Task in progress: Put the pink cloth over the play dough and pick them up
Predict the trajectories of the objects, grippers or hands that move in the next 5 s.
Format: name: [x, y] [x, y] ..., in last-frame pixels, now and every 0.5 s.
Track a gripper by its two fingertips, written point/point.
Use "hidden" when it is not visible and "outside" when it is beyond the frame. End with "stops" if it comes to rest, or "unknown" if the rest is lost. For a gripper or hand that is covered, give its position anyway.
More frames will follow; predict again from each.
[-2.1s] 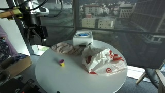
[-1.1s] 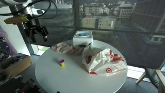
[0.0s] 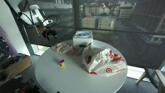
pink cloth: [66, 49] [66, 49] [66, 49] [67, 49] [67, 51] [66, 52] [66, 58] [66, 64] stops
gripper: [56, 38]/[50, 40] [64, 43]/[59, 44] [68, 49]/[63, 49] [67, 51]/[64, 51] [66, 52]/[66, 52] [63, 46]/[63, 46] [61, 45]/[61, 45] [61, 47]/[57, 48] [59, 46]/[54, 45] [62, 56]/[56, 54] [64, 60]/[58, 57]

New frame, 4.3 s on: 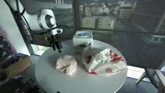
pink cloth: [66, 65] [66, 65] [66, 65] [66, 65] [65, 63] [63, 56] [61, 41] [57, 39] [52, 38] [54, 46] [59, 57]
gripper: [60, 52]/[55, 50] [63, 58]/[57, 55] [65, 63]/[60, 60] [65, 64]/[61, 62] [65, 64]/[62, 62] [63, 51]/[59, 50] [60, 32]/[55, 33] [49, 9]/[45, 12] [46, 14]/[41, 17] [53, 38]/[48, 40] [59, 50]/[54, 51]

